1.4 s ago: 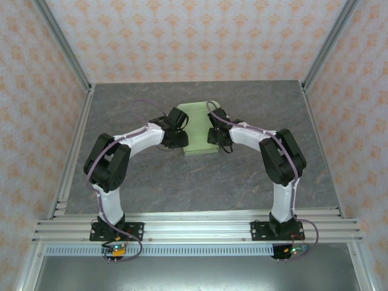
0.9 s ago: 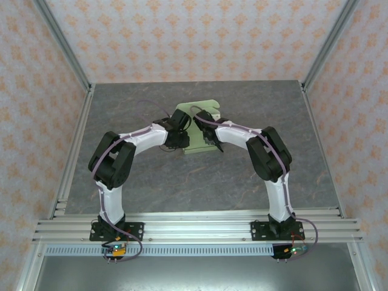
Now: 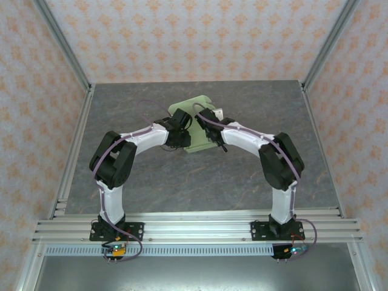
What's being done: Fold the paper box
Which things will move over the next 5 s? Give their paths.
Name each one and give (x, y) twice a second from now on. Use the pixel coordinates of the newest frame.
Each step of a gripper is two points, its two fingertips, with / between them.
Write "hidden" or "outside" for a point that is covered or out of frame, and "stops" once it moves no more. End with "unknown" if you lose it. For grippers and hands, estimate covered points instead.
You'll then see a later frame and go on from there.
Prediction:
light green paper box: (196, 126) (200, 128) (204, 131) (207, 133) (207, 133) (207, 133) (206, 132) (205, 131) (205, 132) (206, 138) (206, 147)
robot's left gripper: (181, 142)/(186, 142) (180, 137)/(187, 136) (174, 129)/(183, 127) (175, 115)/(185, 114) (186, 108)/(195, 111) (192, 114)/(196, 116) (177, 110)/(187, 114) (184, 110)/(192, 114) (191, 113)/(193, 114) (193, 125)/(196, 126) (189, 138)/(194, 138)
robot's right gripper: (218, 132)/(225, 131) (221, 134)/(232, 135) (226, 133)/(235, 136) (230, 126)/(239, 130) (226, 123)/(233, 125) (225, 127)/(229, 128) (226, 126)/(230, 127) (225, 128)/(228, 128) (224, 127)/(227, 127) (223, 130)/(226, 131) (221, 140)/(224, 141)

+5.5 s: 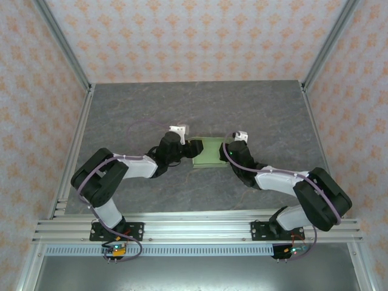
robot's left gripper: (194, 143)/(202, 143) (184, 141)/(193, 141) (178, 142)/(186, 140) (190, 145)/(196, 144) (193, 150)/(199, 151) (185, 152)/(194, 154) (159, 144)/(175, 139) (181, 139)/(192, 127) (192, 142)/(200, 130) (192, 143)/(201, 128) (183, 145)/(195, 132)
robot's right gripper: (223, 144)/(226, 145) (223, 146)/(226, 146) (222, 146)/(225, 146) (220, 146)/(223, 146) (221, 146)/(224, 146) (221, 145)/(232, 145) (231, 138)/(246, 148) (224, 123)/(231, 141) (222, 126)/(227, 143) (222, 130)/(227, 145) (220, 134)/(226, 149)

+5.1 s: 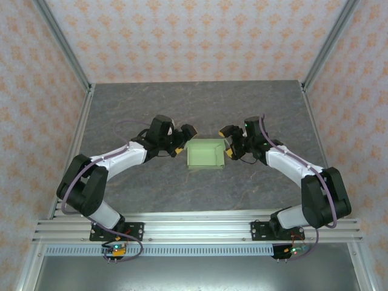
light green paper box: (206, 154) (208, 154) (210, 154) (210, 153) (209, 153) (207, 152) (207, 150) (209, 149) (206, 149) (203, 148) (199, 145)
robot's left gripper: (184, 147)/(196, 134) (191, 145)/(200, 134) (193, 146)/(200, 140) (190, 154)/(198, 150) (189, 152)/(198, 150) (185, 150)/(195, 150) (186, 148)/(195, 148) (191, 145)/(196, 144) (189, 144)/(192, 143) (188, 143)/(190, 142) (185, 140)/(186, 139)
robot's right gripper: (220, 134)/(226, 149) (219, 136)/(224, 149) (220, 139)/(226, 151) (224, 147)/(232, 160) (225, 142)/(235, 148) (223, 147)/(234, 150) (219, 148)/(230, 150) (221, 149)/(232, 155) (217, 145)/(225, 154) (215, 141)/(221, 151) (210, 138)/(215, 149)

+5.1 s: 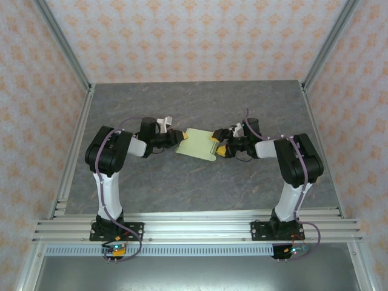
light green paper box: (198, 144) (196, 142) (204, 141) (214, 149) (215, 149) (213, 147) (201, 143) (198, 152) (198, 152) (199, 154) (199, 156)
robot's left gripper: (184, 139)/(185, 139) (182, 139)/(185, 137) (170, 141)/(182, 142) (192, 143)/(200, 158) (201, 149)/(205, 163) (202, 147)/(205, 155) (190, 144)/(192, 153) (190, 150)/(192, 159) (191, 151)/(193, 159) (193, 148)/(195, 157) (195, 147)/(200, 155)
robot's right gripper: (210, 138)/(215, 149) (206, 138)/(208, 145) (215, 134)/(217, 142) (220, 145)/(223, 153) (220, 144)/(222, 152) (222, 136)/(227, 151) (228, 128)/(240, 135) (217, 140)/(225, 137) (215, 140)/(219, 139) (216, 140)/(216, 140) (218, 143)/(218, 143)

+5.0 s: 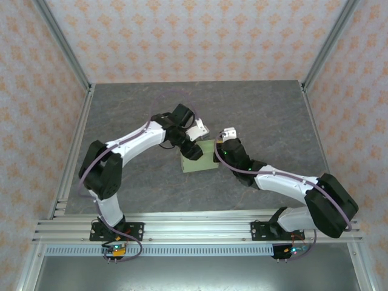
light green paper box: (199, 156) (202, 140) (203, 141) (203, 141) (203, 141) (202, 140) (199, 139) (196, 139) (198, 138) (203, 144) (203, 144)
robot's left gripper: (195, 147)/(200, 155) (175, 136)/(186, 141) (171, 123)/(183, 126) (185, 118)/(194, 121) (191, 123)/(197, 126) (184, 117)/(192, 122) (173, 123)/(181, 134) (187, 126)/(194, 139) (189, 125)/(196, 136) (189, 134)/(198, 142) (188, 134)/(198, 142)
robot's right gripper: (218, 143)/(218, 143) (221, 143)/(221, 143) (223, 144)/(223, 144) (222, 144)/(222, 144) (221, 144)/(222, 144) (220, 143)/(221, 143) (219, 142)/(219, 142) (210, 148)/(210, 148) (210, 148)/(210, 148) (215, 146)/(226, 146) (219, 137)/(225, 140)

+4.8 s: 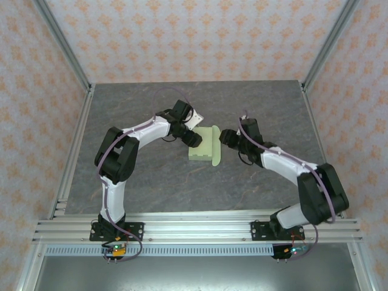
light green paper box: (203, 144) (203, 144) (201, 142) (202, 140) (203, 140) (208, 146) (211, 151) (211, 152) (212, 151) stops
robot's left gripper: (188, 134)/(198, 142) (188, 135)/(198, 142) (187, 135)/(197, 141) (183, 138)/(194, 142) (182, 141)/(193, 143) (182, 142)/(195, 148) (188, 136)/(200, 146) (196, 140)/(206, 153) (202, 146)/(207, 155) (203, 147)/(208, 155) (202, 144)/(207, 152)
robot's right gripper: (222, 135)/(231, 139) (215, 143)/(221, 146) (214, 144)/(215, 144) (212, 138)/(213, 138) (212, 132)/(212, 132) (212, 135)/(212, 135) (214, 139)/(214, 138) (214, 142)/(214, 142) (217, 142)/(220, 134) (226, 136)/(230, 130) (226, 130)/(226, 130)

